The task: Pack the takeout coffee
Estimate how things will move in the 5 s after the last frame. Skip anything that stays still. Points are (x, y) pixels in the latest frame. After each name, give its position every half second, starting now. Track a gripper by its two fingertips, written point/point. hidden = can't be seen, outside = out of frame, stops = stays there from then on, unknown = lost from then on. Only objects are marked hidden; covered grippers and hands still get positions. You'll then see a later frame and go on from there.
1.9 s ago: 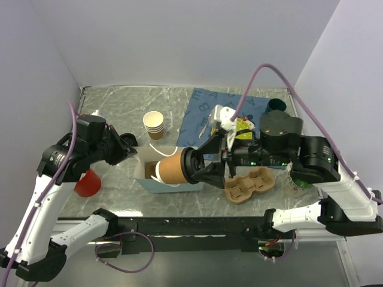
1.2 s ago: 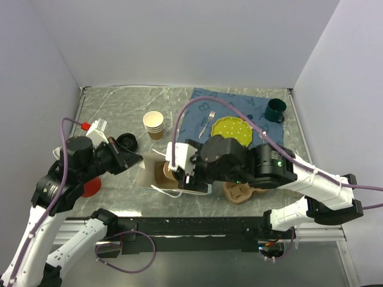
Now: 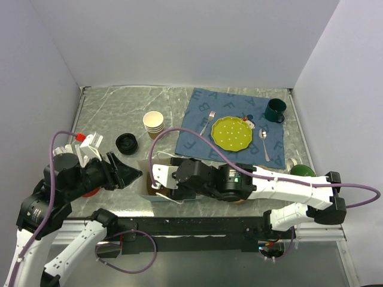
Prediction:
robot's left gripper: (131, 171)/(142, 171) (130, 174)/(142, 174) (127, 176)/(141, 176) (130, 175)/(142, 177) (140, 170)/(143, 170) (138, 167)/(138, 167) (136, 172)/(136, 172) (137, 172)/(137, 172) stops
robot's right gripper: (178, 185)/(181, 165) (178, 186)/(181, 167) (178, 187)/(181, 167) (178, 188)/(181, 168) (178, 190)/(181, 170) (176, 182)/(178, 163) (175, 179)/(176, 161) (169, 179)/(170, 161) (168, 181)/(169, 163) (168, 181)/(168, 164) (170, 180)/(171, 162)

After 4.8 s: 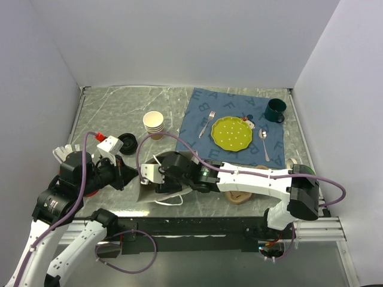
robot's left gripper: (139, 171)/(139, 171) (139, 170)/(139, 170) (140, 170)/(140, 170) (141, 170)/(141, 170) (142, 170)/(142, 170) (143, 170)/(143, 170) (143, 170)/(143, 170) (144, 169)/(144, 169) (139, 163)/(139, 163) stops
robot's right gripper: (168, 181)/(168, 163) (177, 176)/(179, 158) (185, 180)/(185, 163) (185, 178)/(185, 161) (186, 178)/(184, 161) (187, 177)/(184, 161) (190, 174)/(187, 157) (189, 174)/(187, 158) (187, 175)/(185, 158) (188, 170)/(186, 154) (188, 174)/(186, 158)

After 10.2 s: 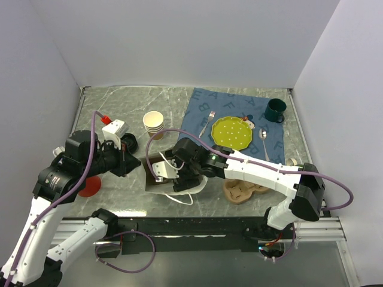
robot's right gripper: (185, 179)/(180, 158) (186, 178)/(182, 157) (187, 179)/(183, 157) (186, 179)/(183, 157) (184, 178)/(183, 156) (183, 176)/(182, 153) (181, 175)/(181, 153) (180, 174)/(179, 160) (176, 174)/(176, 169) (173, 173)/(173, 168) (174, 169)/(174, 166)

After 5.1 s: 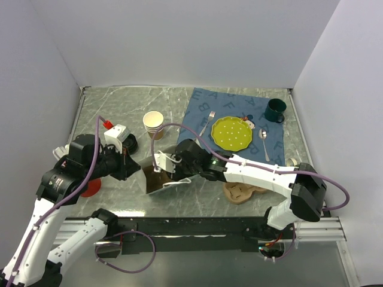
light blue paper bag: (170, 169) (170, 169) (171, 168) (171, 167) (172, 166) (172, 165) (171, 164) (170, 162) (169, 161) (168, 159) (168, 158)
brown coffee cup with black lid: (177, 170) (179, 168) (181, 168) (181, 167) (181, 166) (181, 165) (181, 163) (181, 161) stops
robot's left gripper: (140, 166)/(140, 166) (140, 166)/(140, 166) (141, 164)/(141, 164) (142, 160)/(142, 160) (143, 159)/(143, 159) (142, 155)/(145, 155) (141, 147)/(146, 148) (138, 140)/(146, 142) (135, 136)/(147, 138) (131, 126)/(149, 129) (125, 122)/(146, 126)
robot's right gripper: (177, 167)/(177, 164) (183, 164)/(183, 160) (183, 165)/(184, 159) (184, 166)/(185, 157) (181, 165)/(182, 156) (179, 163)/(179, 155) (177, 157)/(177, 149) (175, 153)/(176, 145) (175, 152)/(176, 144) (177, 145)/(178, 138) (176, 133)/(178, 127)

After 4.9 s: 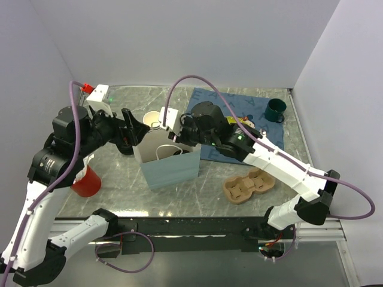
white wrapped straw: hidden hidden hidden hidden hidden hidden hidden (73, 135) (96, 117) (133, 120) (140, 130)
robot's left gripper: (127, 122)/(148, 127) (102, 124)/(125, 121) (87, 149)/(104, 136) (75, 149)/(84, 140) (72, 155)/(80, 148) (73, 149)/(73, 149) (62, 132)/(62, 132) (47, 126)/(48, 126) (72, 90)/(72, 90) (117, 109)/(117, 109) (117, 115)/(117, 115)
robot's right gripper: (175, 134)/(177, 127) (184, 126)/(202, 113) (218, 151)/(236, 140) (229, 166)/(244, 154) (231, 169)/(247, 154) (226, 168)/(242, 152) (223, 163)/(240, 147) (224, 161)/(240, 144) (228, 155)/(246, 139) (232, 151)/(251, 136) (232, 150)/(252, 136)

